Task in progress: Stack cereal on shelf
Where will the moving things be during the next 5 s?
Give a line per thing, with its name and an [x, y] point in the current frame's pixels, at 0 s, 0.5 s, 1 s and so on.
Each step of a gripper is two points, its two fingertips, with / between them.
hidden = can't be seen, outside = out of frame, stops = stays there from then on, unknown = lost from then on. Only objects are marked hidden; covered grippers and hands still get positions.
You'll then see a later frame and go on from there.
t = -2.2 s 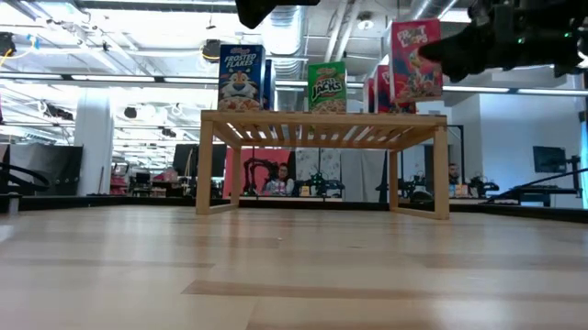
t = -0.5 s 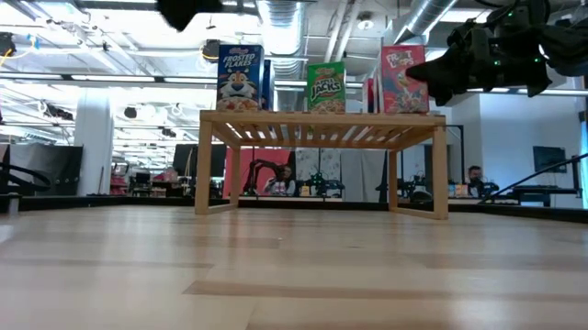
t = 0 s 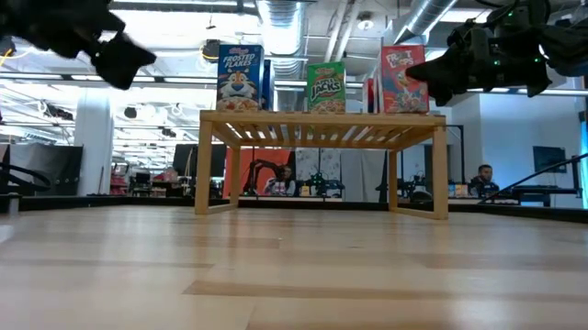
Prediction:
robot's left gripper: [156, 54]/[127, 28] [138, 76]/[105, 58] [140, 98]/[112, 85] stops
robot's right gripper: [406, 73]/[401, 84] [406, 73]/[401, 84] [406, 73]/[401, 84] [406, 73]/[401, 84] [406, 73]/[401, 85] [406, 73]/[401, 85] [406, 74]/[401, 85] [408, 65]/[403, 82] [425, 40]/[419, 62] [447, 5]/[437, 33] [474, 7]/[470, 53]

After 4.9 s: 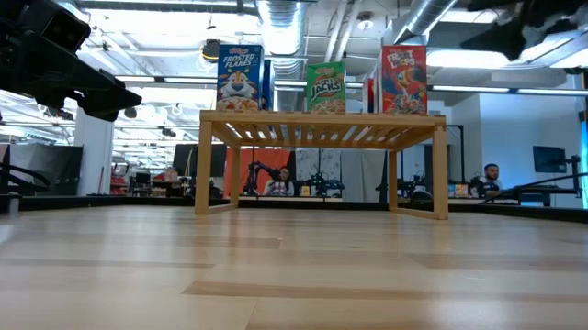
robot's right gripper: [466, 11]/[460, 51] [493, 13]/[513, 67] [561, 26]/outside outside outside outside outside outside outside [419, 64]/[423, 81] [386, 89]/[384, 99]

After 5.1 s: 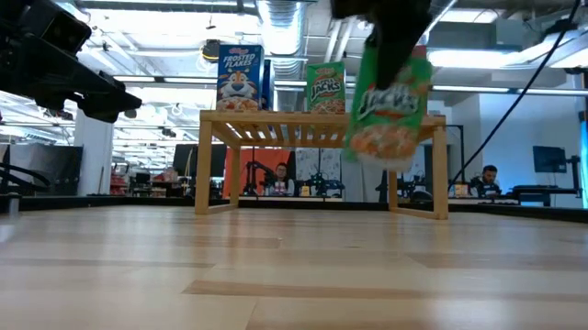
green Apple Jacks cereal box: [388, 109] [384, 131] [373, 143] [364, 147] [359, 156] [341, 168] stops
robot's right gripper: [383, 96]/[379, 105] [391, 121]/[383, 125] [368, 135]/[361, 137] [359, 133]/[352, 134] [353, 147]/[345, 147] [356, 153]/[347, 151] [353, 92]/[346, 101] outside outside [460, 29]/[431, 58] [489, 58]/[459, 83]

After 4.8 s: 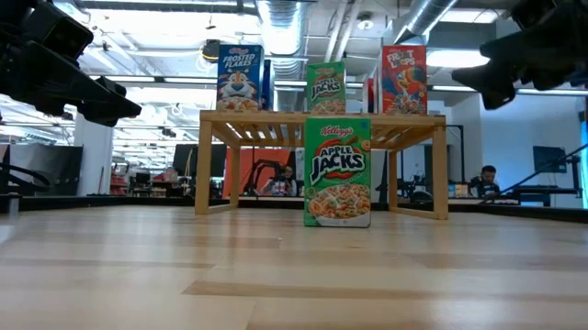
robot's left gripper: [140, 109]/[110, 100] [140, 109]/[110, 100] [140, 109]/[110, 100] [140, 109]/[110, 100] [140, 109]/[110, 100] [140, 109]/[111, 100] [153, 89]/[133, 75] [163, 15]/outside outside [279, 1]/outside [308, 60]/[310, 54]
robot's right gripper: [481, 54]/[451, 81] [497, 64]/[466, 88] [498, 92]/[470, 109] [496, 100]/[469, 113] stops

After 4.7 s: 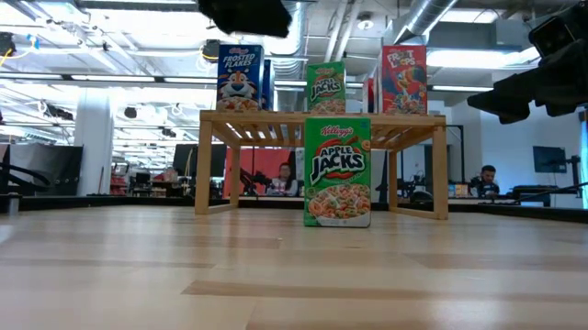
green Apple Jacks cereal box: [337, 171] [337, 171] [337, 171] [337, 171] [337, 171] [337, 171] [337, 171] [343, 165] [336, 106] [320, 13] [323, 39]
robot's left gripper: [290, 30]/[291, 22] [316, 73]/[319, 68] [330, 96]/[335, 93] [331, 95]/[335, 91] [324, 105]/[329, 103] [329, 133]/[338, 132] [329, 141]/[334, 140] [333, 139]/[335, 138] [336, 72]/[337, 67] outside [315, 19]/[317, 13]

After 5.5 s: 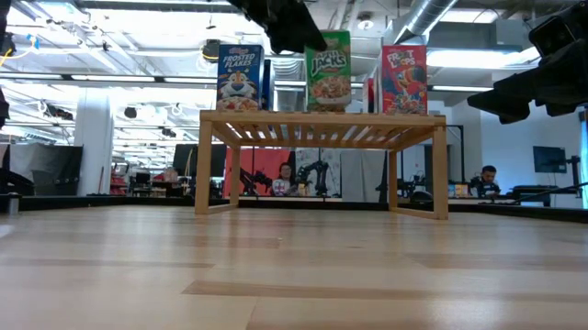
robot's left gripper: [322, 50]/[325, 45] [319, 54]/[321, 49] [322, 62]/[325, 56] [322, 62]/[325, 56] [318, 62]/[325, 54] [309, 33]/[315, 22] outside outside [166, 64]/[139, 41] [154, 92]/[128, 74] [157, 98]/[136, 85]

